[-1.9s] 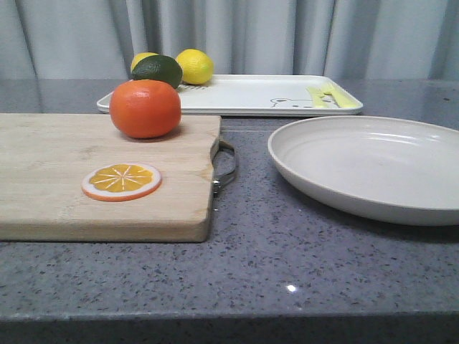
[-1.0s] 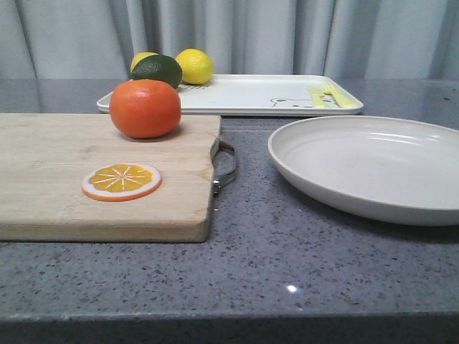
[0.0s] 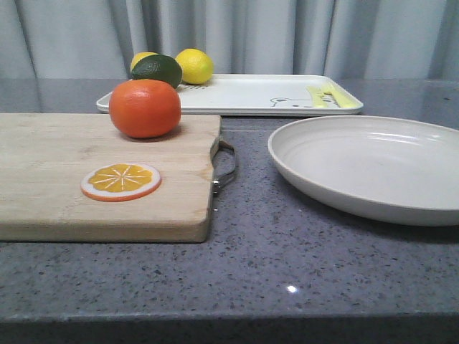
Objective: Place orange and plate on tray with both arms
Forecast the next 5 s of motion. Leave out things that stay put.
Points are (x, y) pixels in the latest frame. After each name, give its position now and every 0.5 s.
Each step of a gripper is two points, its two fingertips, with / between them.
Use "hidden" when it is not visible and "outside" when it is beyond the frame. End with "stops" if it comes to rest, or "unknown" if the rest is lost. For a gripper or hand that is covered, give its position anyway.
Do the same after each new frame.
whole orange: (145, 108) (145, 108) (145, 108) (145, 108) (145, 108) (145, 108) (145, 108) (152, 108) (159, 84) (252, 75) (354, 127)
robot's left gripper: outside outside outside outside outside (109, 52)/(163, 43) (124, 92)/(176, 86) (132, 90)/(168, 85) (140, 64)/(174, 57) (217, 43)/(256, 30) (338, 112)/(387, 106)

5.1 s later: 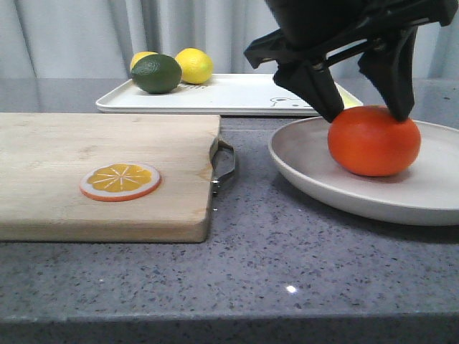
whole orange: (374, 140) (374, 140) (374, 140) (374, 140) (374, 140) (374, 140) (382, 140) (381, 138) (318, 58) (268, 21) (245, 43)
round white plate: (394, 169) (394, 169) (394, 169) (394, 169) (394, 169) (394, 169) (403, 170) (402, 167) (335, 83) (273, 37) (249, 54)
robot's left gripper: (344, 115)/(393, 110) (338, 99)/(410, 91) (354, 21)/(383, 13) outside outside outside stops
robot's right gripper: outside outside outside outside outside outside outside outside (427, 78)/(430, 79) (348, 34)/(351, 35) (306, 51)/(308, 52)

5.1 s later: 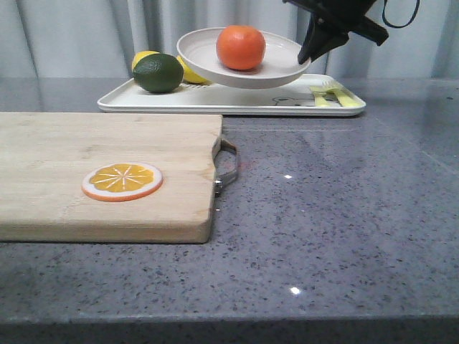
whole orange: (241, 48) (242, 70) (243, 76) (242, 79) stops
round white plate: (244, 58) (244, 77) (244, 82) (245, 87) stops
robot's right gripper: (303, 56)/(305, 57) (300, 81)/(302, 82) (298, 79)/(303, 81) (300, 61)/(310, 65) (327, 30)/(328, 30) outside outside outside stops

